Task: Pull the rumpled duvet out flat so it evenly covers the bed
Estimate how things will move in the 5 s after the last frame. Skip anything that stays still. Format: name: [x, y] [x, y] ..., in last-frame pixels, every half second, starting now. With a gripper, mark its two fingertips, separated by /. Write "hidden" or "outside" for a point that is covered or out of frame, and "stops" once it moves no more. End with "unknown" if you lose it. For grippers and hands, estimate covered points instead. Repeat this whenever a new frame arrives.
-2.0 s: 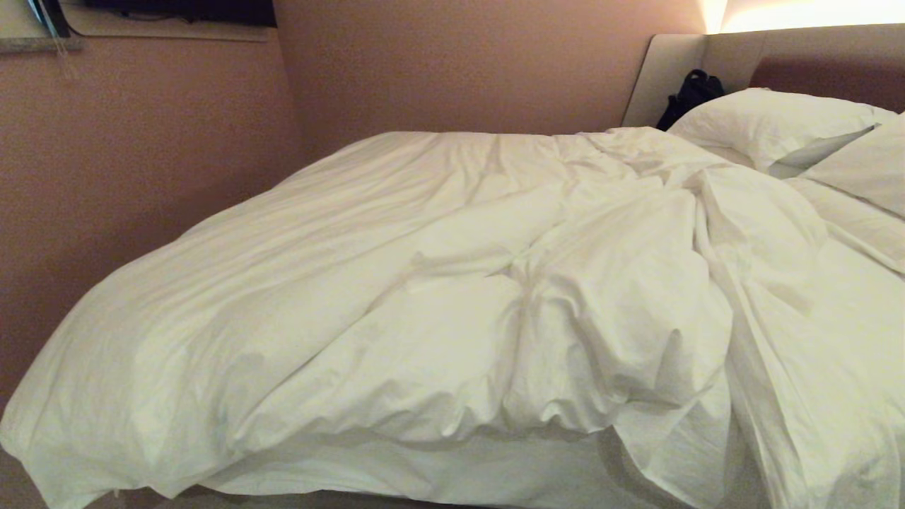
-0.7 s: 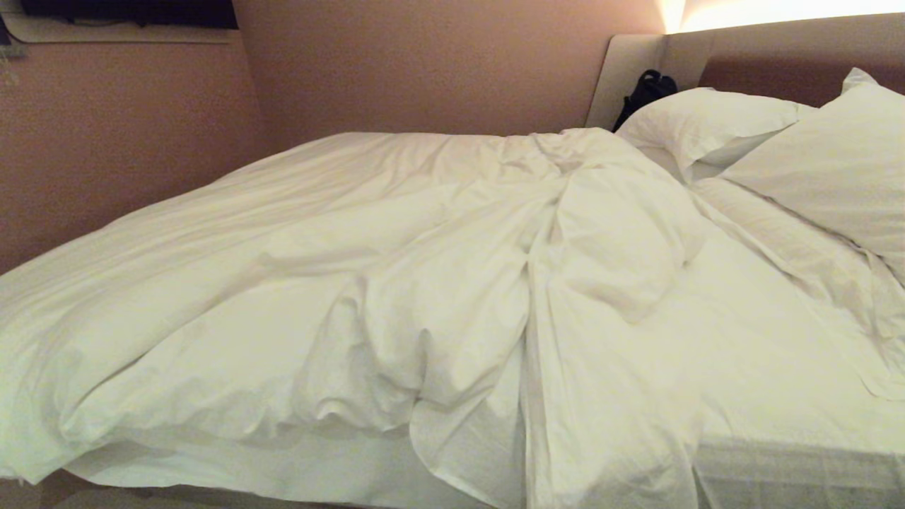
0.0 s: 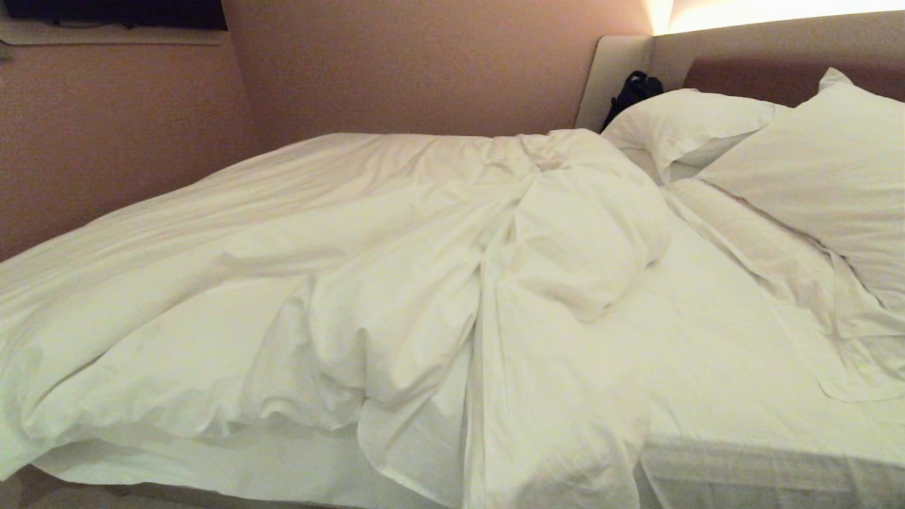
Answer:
black robot gripper: outside outside outside outside outside outside outside [853, 436]/[855, 430] [743, 381]/[746, 376] [716, 270]/[720, 266] [704, 267]/[707, 263]

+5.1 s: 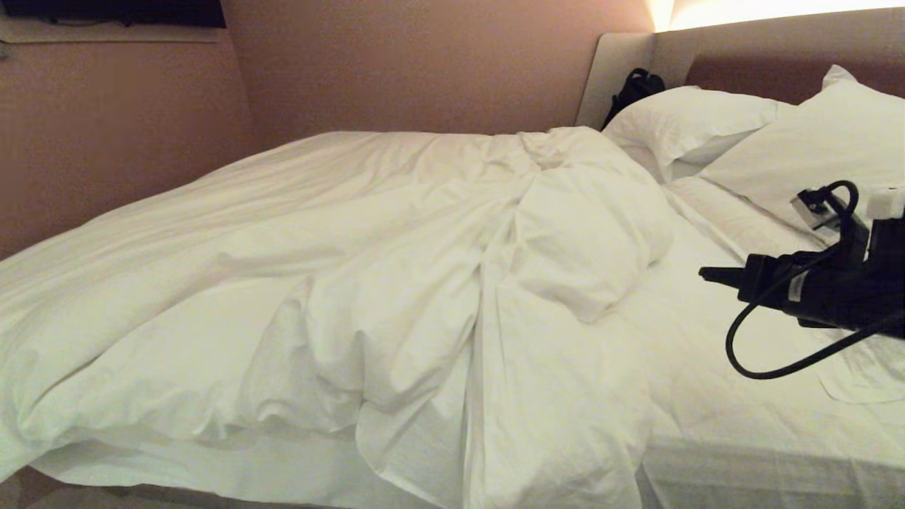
black robot gripper: [700, 274]/[703, 270] [692, 282]/[695, 278] [684, 290]/[687, 286] [673, 304]/[676, 300] [660, 317]/[664, 313] [641, 327]/[649, 327] [622, 337]/[635, 341] [609, 346]/[622, 351] [600, 353]/[616, 361] [590, 361]/[607, 367] [578, 373]/[595, 379]

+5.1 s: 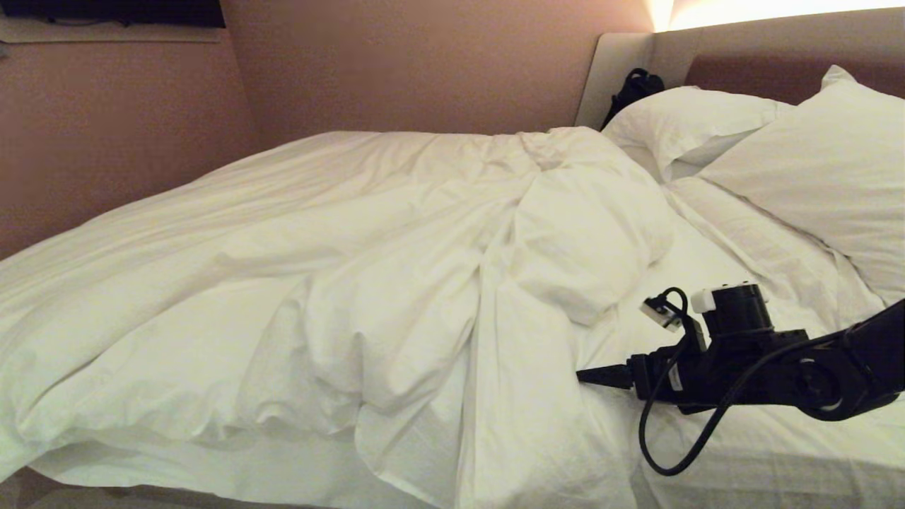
white duvet: [353, 304] [353, 304] [353, 304] [365, 305] [379, 306] [397, 307] [417, 309] [435, 312] [447, 315] [449, 319] [447, 324]
black robot gripper: [577, 375]/[594, 380] [578, 383]/[589, 384] [580, 392]/[583, 388] [603, 365]/[606, 361] [630, 333]/[633, 328] [671, 299]/[674, 294] [733, 281]/[736, 275] [782, 270]/[786, 264] outside outside outside

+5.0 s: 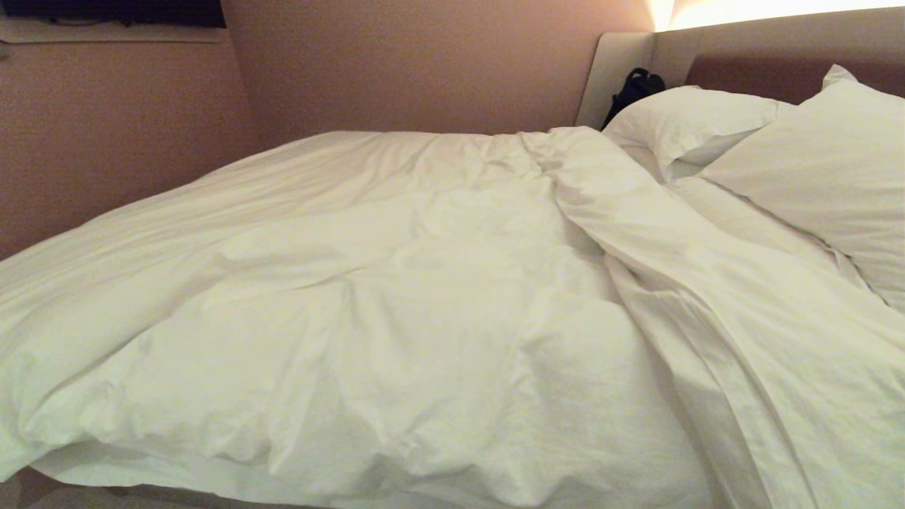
black robot gripper: outside outside outside outside outside outside [896, 472]/[904, 478] [877, 414]/[887, 420] [833, 367]/[852, 373] [787, 390]/[813, 393] [738, 406]/[767, 406]

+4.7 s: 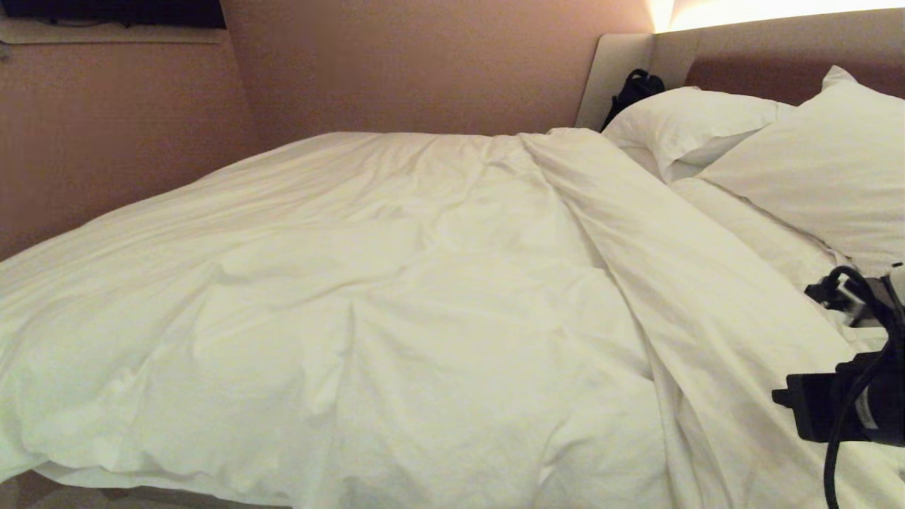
black robot gripper: [772, 396]/[799, 397] [708, 416]/[739, 413] [669, 423]/[696, 418] [655, 424]/[680, 418] [657, 435]/[679, 424] [668, 430]/[683, 421] [678, 425]/[687, 419] [686, 417]/[692, 412] [693, 402]/[698, 398] [679, 396]/[684, 391] [659, 391]/[663, 387]

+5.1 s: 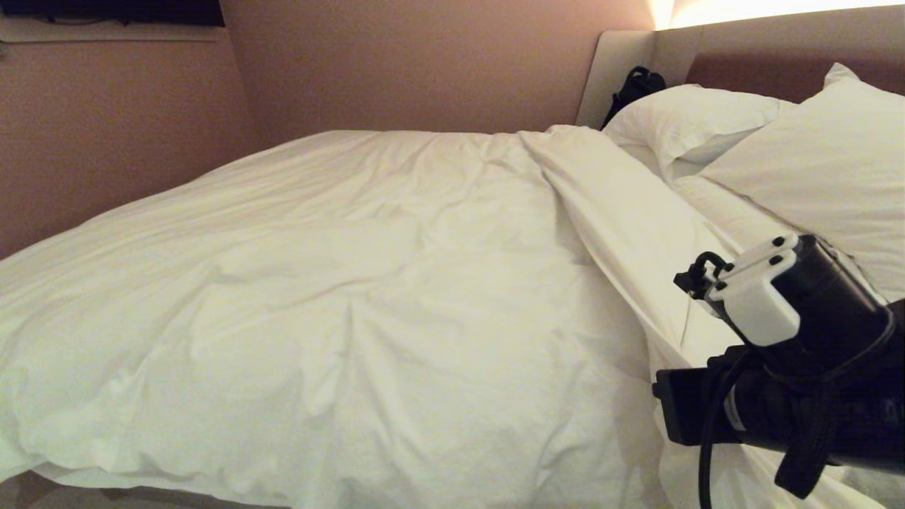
black robot gripper: [653, 390]/[658, 386] [621, 409]/[631, 404] [611, 417]/[636, 413] [651, 378]/[682, 385] outside outside outside outside outside outside outside

